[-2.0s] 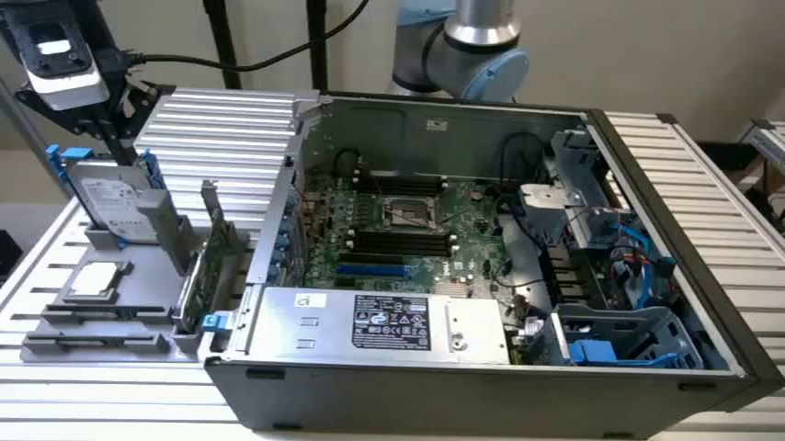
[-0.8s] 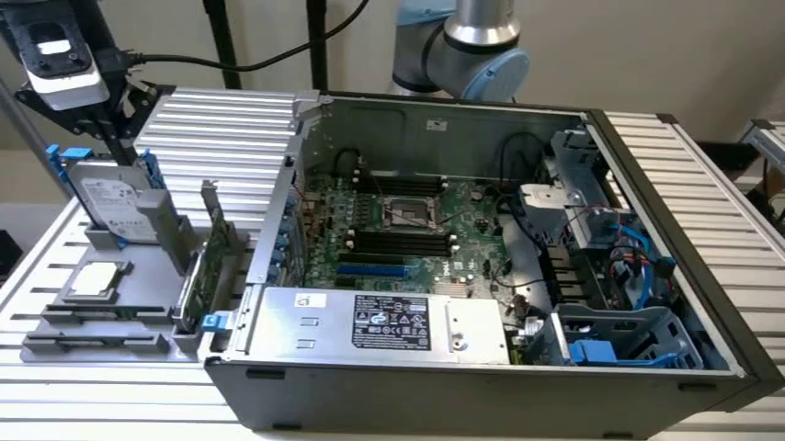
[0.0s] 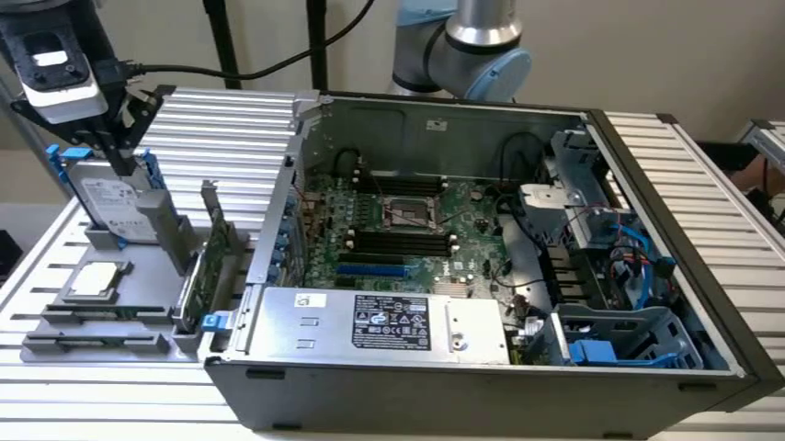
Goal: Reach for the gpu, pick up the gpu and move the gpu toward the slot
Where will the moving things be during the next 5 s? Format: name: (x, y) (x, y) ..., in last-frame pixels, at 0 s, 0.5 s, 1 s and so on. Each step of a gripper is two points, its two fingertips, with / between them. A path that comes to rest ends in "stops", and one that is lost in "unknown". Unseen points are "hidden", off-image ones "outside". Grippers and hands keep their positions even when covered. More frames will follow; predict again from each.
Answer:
black two-finger gripper: (120, 174)/(129, 174) (129, 184)/(138, 184) (144, 192)/(152, 192) (162, 198)/(171, 198) (166, 208)/(175, 208) (171, 218)/(180, 218) (173, 222)/(182, 222) (172, 222)/(182, 222) (170, 221)/(182, 221) (163, 218)/(190, 218) (158, 218)/(196, 219)

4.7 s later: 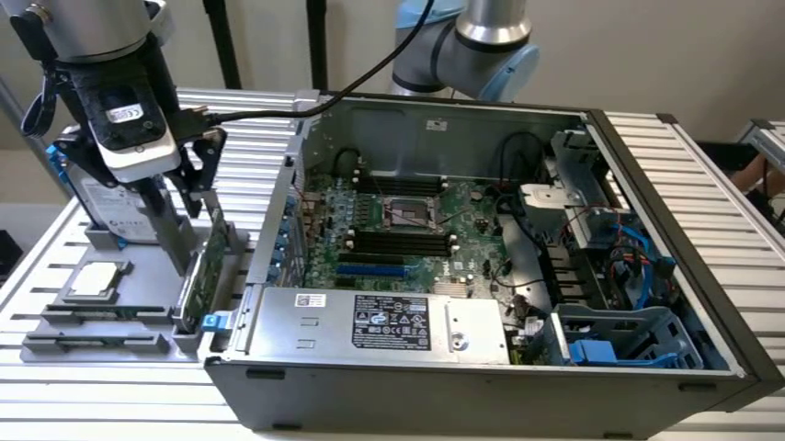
black two-finger gripper: (158, 216)/(195, 217) (157, 220)/(197, 221) (157, 225)/(198, 226) (158, 230)/(200, 232) (161, 236)/(203, 237) (164, 241)/(206, 242) (167, 246)/(209, 247) (170, 251)/(212, 253) (173, 256)/(215, 257) (176, 261)/(216, 262) (179, 266)/(219, 267)

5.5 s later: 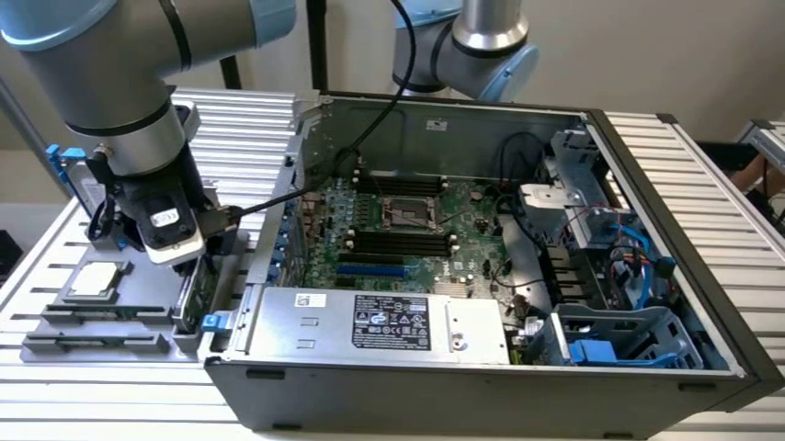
green graphics card: (204, 268) (204, 268) (204, 268) (204, 268) (204, 268) (204, 268) (204, 268) (203, 268) (202, 267) (199, 261) (195, 253)
black two-finger gripper: (183, 271)/(222, 272) (183, 271)/(222, 272) (183, 271)/(222, 272) (184, 271)/(220, 272) (187, 271)/(216, 273) (189, 272)/(212, 273) (191, 272)/(208, 273) (191, 272)/(208, 273) (190, 271)/(207, 272) (186, 262)/(203, 264) (180, 252)/(199, 253)

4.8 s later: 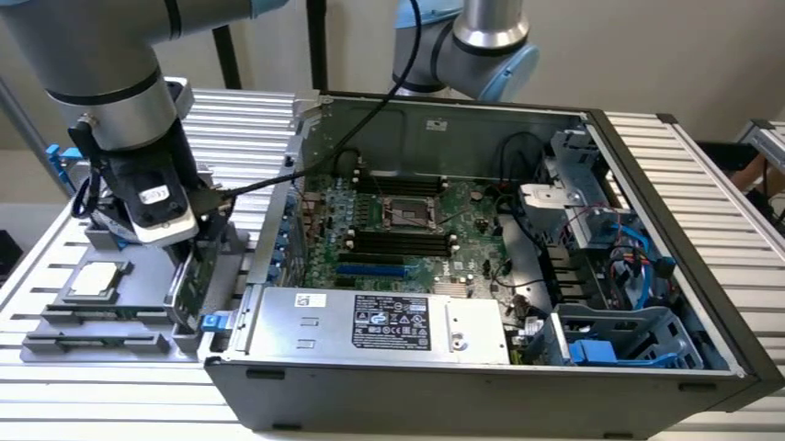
green graphics card: (198, 257) (191, 247) (185, 238) (179, 228) (179, 217) (178, 207) (189, 193) (206, 179) (228, 175) (251, 173) (276, 172)
black two-finger gripper: (183, 257)/(201, 258) (177, 244)/(196, 245) (171, 231)/(190, 232) (166, 218)/(185, 219) (164, 203)/(186, 204) (163, 188)/(186, 189) (175, 170)/(198, 172) (191, 155)/(216, 156) (215, 152)/(239, 153) (240, 151)/(264, 152) (266, 152)/(290, 153)

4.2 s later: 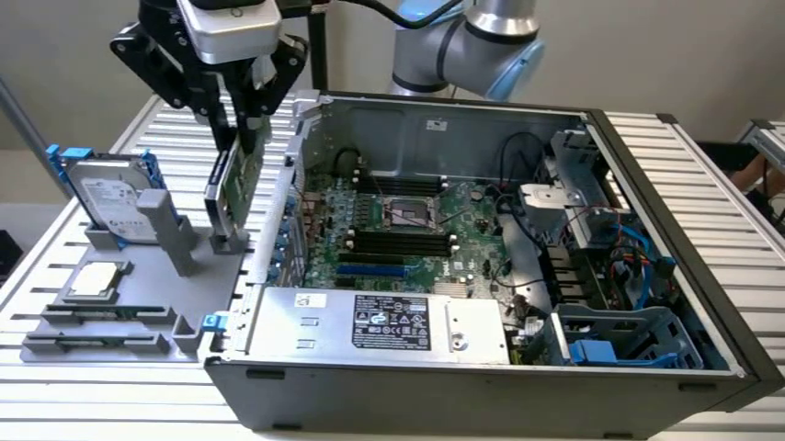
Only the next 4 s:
green graphics card: (237, 173) (261, 172) (286, 172) (310, 172) (335, 172) (355, 169) (374, 165) (393, 162) (408, 159)
black two-finger gripper: (224, 151)/(249, 152) (250, 152)/(275, 153) (276, 152)/(300, 154) (302, 153)/(326, 155) (328, 154)/(352, 155) (348, 152)/(371, 153) (367, 148)/(389, 149) (385, 145)/(407, 146) (400, 142)/(422, 143)

